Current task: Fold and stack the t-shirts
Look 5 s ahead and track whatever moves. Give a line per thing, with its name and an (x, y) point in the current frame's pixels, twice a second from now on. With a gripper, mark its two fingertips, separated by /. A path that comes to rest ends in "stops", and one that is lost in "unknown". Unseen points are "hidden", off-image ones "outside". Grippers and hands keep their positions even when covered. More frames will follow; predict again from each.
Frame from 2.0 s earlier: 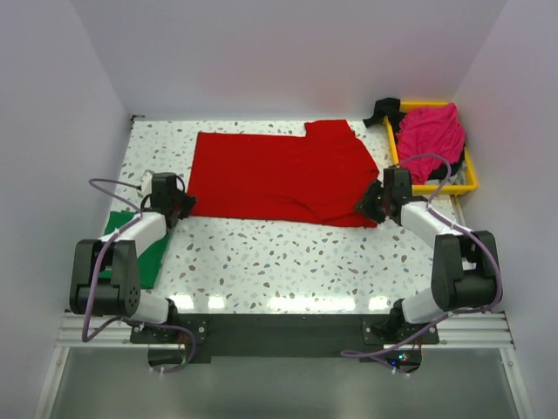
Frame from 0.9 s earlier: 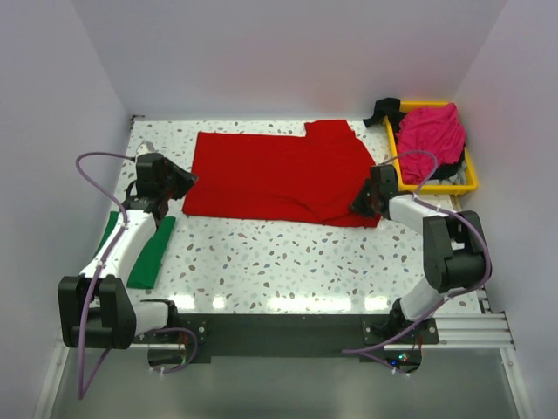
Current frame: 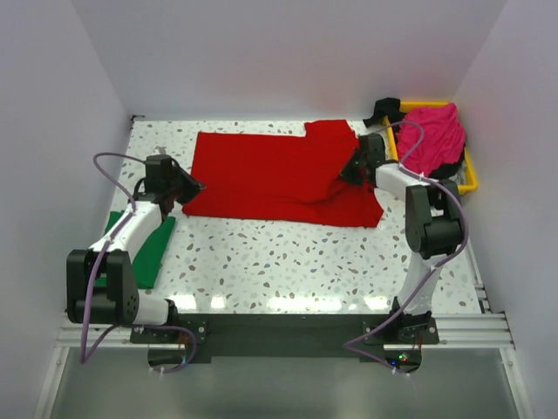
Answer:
robot's left gripper: (202, 188)/(204, 186) (204, 190)/(205, 188) (204, 191)/(206, 189) (203, 188)/(206, 185) (188, 183)/(192, 180) (185, 187)/(189, 184) stops
robot's right gripper: (340, 176)/(340, 176) (337, 174)/(337, 174) (333, 167)/(339, 171) (325, 160)/(337, 165) (324, 165)/(337, 168) (323, 166)/(336, 169) stops

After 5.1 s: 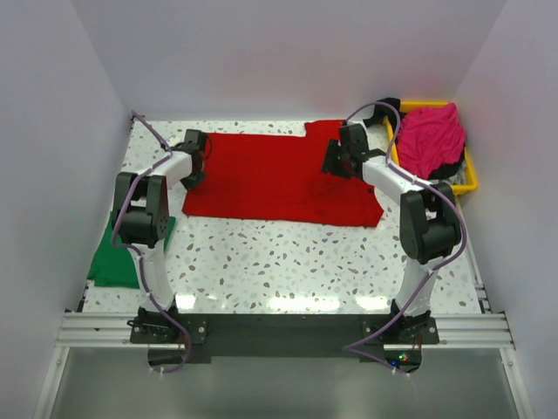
robot's left gripper: (189, 187)/(192, 185) (190, 187)/(191, 187) (190, 182)/(190, 182) (190, 185)/(190, 185) (191, 184)/(191, 184) (190, 184)/(190, 184) (190, 181)/(190, 181) (189, 181)/(189, 181) (186, 180)/(186, 180) (186, 175)/(186, 175) (180, 178)/(192, 169)
robot's right gripper: (322, 170)/(334, 173) (322, 170)/(334, 173) (320, 170)/(333, 173) (311, 170)/(325, 171) (308, 180)/(317, 180) (313, 178)/(313, 178) (318, 171)/(318, 171) (322, 168)/(322, 168) (326, 167)/(326, 167) (327, 167)/(327, 167) (325, 163)/(337, 164)

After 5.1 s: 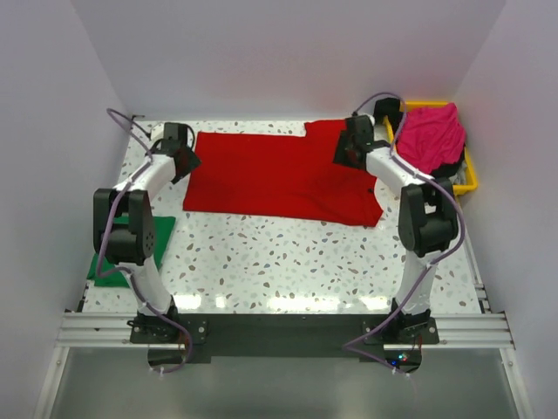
red t-shirt: (284, 174) (284, 174) (284, 174) (284, 174) (284, 174) (283, 175) (278, 188) (279, 207) stops
robot's left gripper: (181, 176)/(194, 166) (204, 197)/(217, 187) (205, 199)/(218, 189) (205, 199)/(218, 189) (210, 194)/(222, 184) (214, 200)/(226, 190) (203, 220)/(215, 208) (200, 233)/(212, 221) (193, 159)/(207, 147) (184, 155)/(194, 150) (188, 160)/(195, 156)
robot's right gripper: (338, 160)/(349, 163) (343, 170)/(353, 173) (345, 171)/(346, 172) (345, 166)/(347, 166) (334, 163)/(356, 170) (328, 200)/(349, 208) (329, 213)/(349, 224) (337, 237)/(358, 248) (324, 142)/(346, 151) (323, 139)/(341, 144) (325, 138)/(343, 142)

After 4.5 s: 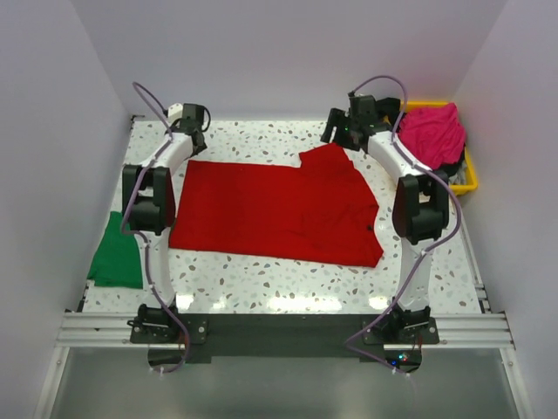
red t-shirt: (279, 208) (279, 208) (279, 208) (279, 208) (279, 208) (279, 208) (279, 208) (279, 206) (279, 198) stops
robot's left gripper: (184, 155)/(194, 150) (188, 160)/(195, 156) (191, 161)/(193, 159) (192, 160)/(192, 159) (193, 159)/(193, 159) (194, 159)/(194, 159) (194, 159)/(194, 159) (192, 155)/(192, 155) (192, 145)/(192, 145) (193, 137)/(193, 136) (190, 153)/(190, 153)
robot's right gripper: (323, 139)/(341, 144) (325, 138)/(343, 142) (325, 144)/(342, 148) (330, 142)/(347, 144) (333, 144)/(343, 146) (336, 145)/(341, 146) (338, 147)/(338, 147) (341, 143)/(341, 143) (346, 133)/(346, 133) (353, 121)/(353, 121) (358, 138)/(358, 138)

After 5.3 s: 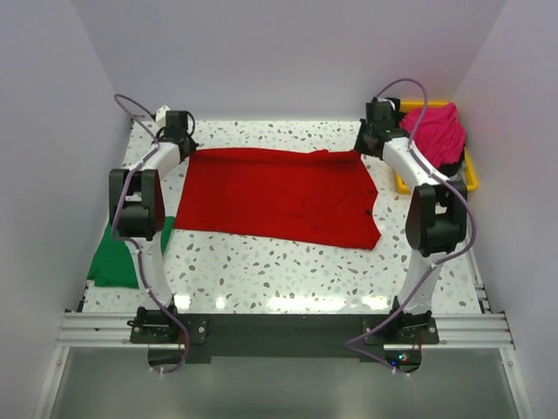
red t-shirt: (279, 196) (278, 202) (278, 206) stops
robot's left gripper: (188, 149)/(188, 149) (187, 159)/(187, 159) (186, 164)/(186, 164) (183, 167)/(183, 167) (180, 172)/(180, 172) (181, 181)/(181, 181) (182, 186)/(182, 186) (181, 195)/(184, 192) (179, 186)/(191, 172) (199, 189)/(214, 178) (207, 196)/(222, 186)
robot's right gripper: (361, 149)/(361, 149) (364, 169)/(364, 169) (363, 180)/(363, 180) (363, 184)/(363, 184) (364, 188)/(364, 188) (364, 194)/(364, 194) (362, 201)/(362, 201) (360, 205)/(360, 205) (345, 202)/(355, 205) (319, 173)/(332, 175) (317, 200)/(319, 200)

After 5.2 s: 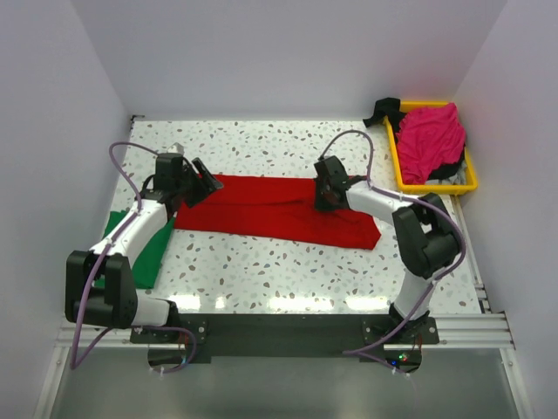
robot's left gripper: (207, 195)/(221, 185) (206, 196)/(221, 187) (214, 194)/(229, 185) (218, 195)/(232, 187) (218, 195)/(233, 187) (218, 195)/(233, 187) (219, 196)/(233, 188) (219, 197)/(233, 189) (230, 184)/(244, 174) (239, 175)/(252, 166) (238, 179)/(251, 171)
robot's right gripper: (317, 208)/(318, 208) (306, 206)/(313, 206) (317, 202)/(328, 203) (317, 211)/(327, 212) (317, 206)/(321, 206) (311, 208)/(312, 208) (305, 208)/(305, 208) (299, 211)/(302, 211) (322, 181)/(332, 185) (359, 182)/(365, 187) (366, 181)/(366, 181)

